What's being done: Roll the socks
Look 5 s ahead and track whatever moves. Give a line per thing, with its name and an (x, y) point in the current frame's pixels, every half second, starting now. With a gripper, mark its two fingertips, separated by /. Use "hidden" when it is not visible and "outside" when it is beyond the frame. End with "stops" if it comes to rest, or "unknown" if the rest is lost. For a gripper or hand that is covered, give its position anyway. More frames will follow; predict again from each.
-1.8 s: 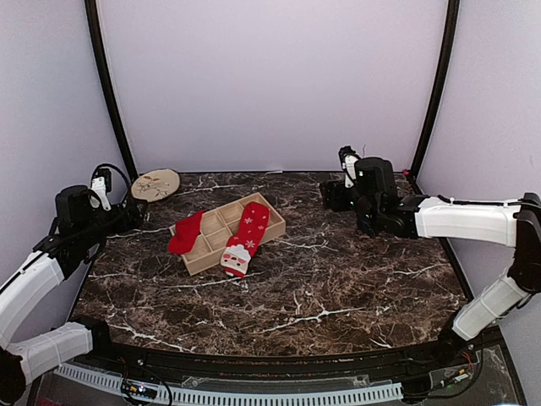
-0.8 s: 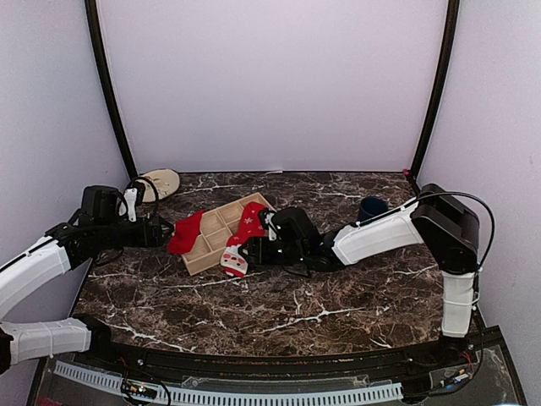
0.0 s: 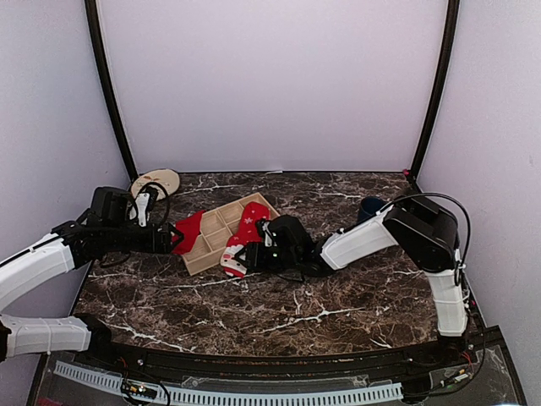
red Santa sock with snowflakes: (246, 239) (247, 240) (248, 255) (257, 283) stops
robot's left gripper: (161, 236)/(184, 236) (164, 238)/(188, 240) (185, 256)/(207, 263) (203, 281)/(226, 293) (209, 285)/(233, 296) (209, 294)/(233, 302) (216, 302)/(239, 308) (221, 304)/(240, 308) (224, 309)/(237, 312) (229, 308)/(232, 308) (210, 311)/(226, 313)
robot's right gripper: (236, 257)/(250, 260) (238, 256)/(239, 257) (241, 276)/(241, 277) (250, 306)/(254, 308) (252, 305)/(265, 309) (253, 338)/(268, 331) (252, 333)/(267, 326) (241, 327)/(251, 323) (248, 324)/(250, 323) (250, 323)/(259, 321) (242, 322)/(255, 320)

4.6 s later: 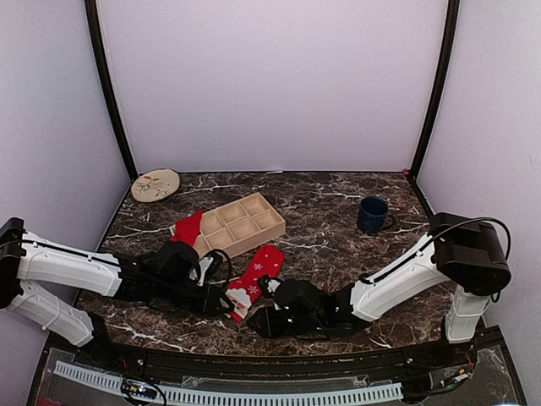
robot's left gripper: (222, 307)/(233, 309) (207, 309)/(225, 311) (209, 305)/(227, 309) (210, 305)/(226, 306) (204, 307)/(220, 307) (196, 302)/(212, 302) (190, 300)/(206, 301) (193, 299)/(209, 303) (211, 290)/(225, 297) (219, 292)/(234, 301) (227, 293)/(239, 303)
robot's right gripper: (248, 322)/(258, 321) (238, 321)/(251, 318) (234, 321)/(247, 312) (229, 322)/(239, 310) (235, 321)/(240, 314) (235, 317)/(235, 317) (235, 319)/(235, 319) (239, 315)/(239, 315) (244, 302)/(244, 302) stops

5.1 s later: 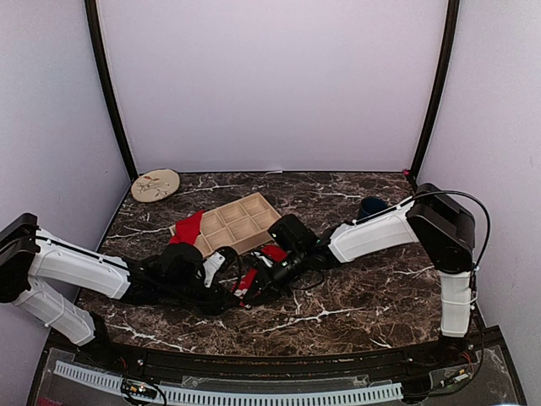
robot's left gripper: (229, 294)/(239, 302) (237, 300)/(239, 302) (244, 297)/(245, 298) (246, 303)/(246, 304) (252, 303)/(253, 303) (251, 301)/(252, 301) (252, 304)/(253, 304) (252, 304)/(253, 304) (252, 303)/(253, 303) (252, 303)/(253, 303) (245, 301)/(255, 298)
robot's right gripper: (245, 303)/(245, 303) (247, 303)/(247, 303) (257, 306)/(262, 307) (270, 299)/(278, 299) (283, 306)/(290, 302) (272, 313)/(280, 303) (263, 313)/(270, 302) (262, 307)/(268, 298) (264, 311)/(269, 303) (267, 306)/(267, 306) (268, 306)/(268, 306)

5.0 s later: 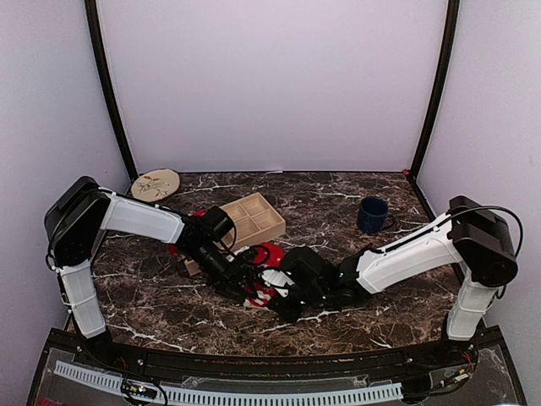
red Santa sock with snowflakes: (266, 275) (266, 274) (265, 275) (266, 275) (265, 274) (265, 274) (265, 274) (265, 275) (265, 276) (265, 277) (262, 285)
robot's left gripper: (245, 300)/(255, 297) (242, 289)/(252, 285) (242, 283)/(250, 284) (239, 290)/(246, 297) (252, 300)/(256, 314) (253, 301)/(256, 316) (254, 299)/(256, 314) (258, 298)/(259, 307) (260, 303)/(261, 303) (259, 307)/(259, 307) (257, 317)/(257, 317)
robot's right gripper: (268, 306)/(268, 305) (272, 301)/(272, 301) (268, 305)/(268, 304) (275, 303)/(275, 303) (269, 298)/(269, 298) (272, 302)/(273, 302) (272, 302)/(272, 302) (272, 302)/(272, 302) (274, 300)/(275, 300) (271, 298)/(277, 298) (279, 295)/(286, 295)

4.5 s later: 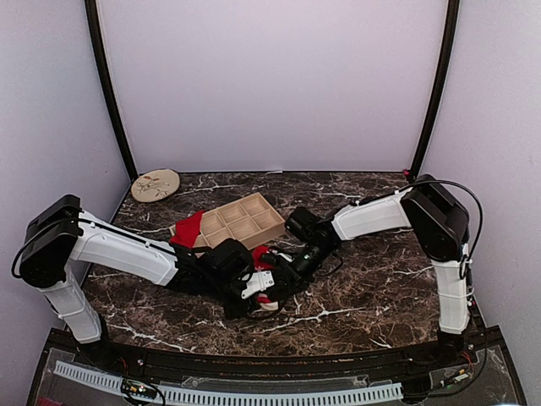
red Santa sock with snowflakes: (265, 277) (261, 286) (258, 294) (255, 300) (254, 302) (253, 303) (252, 303) (251, 303) (250, 303) (248, 297) (248, 297)
robot's left gripper: (258, 307)/(258, 308) (257, 318)/(257, 318) (253, 319)/(253, 319) (249, 330)/(250, 330) (246, 330)/(247, 330) (246, 331)/(247, 331) (247, 332)/(247, 332) (245, 331)/(247, 333) (241, 317)/(246, 322) (227, 295)/(235, 301) (221, 290)/(228, 298)
robot's right gripper: (271, 299)/(277, 299) (280, 295)/(287, 295) (296, 290)/(303, 287) (283, 312)/(289, 305) (260, 340)/(266, 326) (257, 341)/(261, 325) (259, 336)/(261, 327) (259, 334)/(259, 333) (260, 333)/(260, 332) (260, 326)/(260, 326) (255, 320)/(255, 320)

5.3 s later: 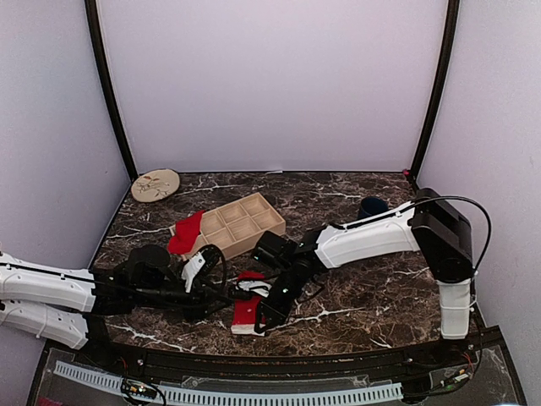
red Santa sock with snowflakes: (249, 303) (249, 303) (249, 303) (249, 303) (249, 303) (250, 303) (251, 303) (254, 302) (257, 301) (259, 304) (261, 304)
robot's left gripper: (225, 294)/(231, 303) (231, 310)/(234, 322) (244, 329)/(244, 342) (243, 323)/(244, 336) (243, 324)/(244, 337) (247, 328)/(248, 337) (251, 332)/(251, 335) (255, 335)/(255, 337) (259, 328)/(260, 331) stops
robot's right gripper: (258, 330)/(258, 330) (258, 331)/(258, 330) (259, 329)/(259, 329) (260, 329)/(260, 329) (259, 329)/(259, 329) (258, 329)/(259, 329) (260, 329)/(261, 329) (265, 328)/(269, 326) (274, 313)/(279, 310) (289, 298)/(297, 294) (294, 296)/(302, 288)

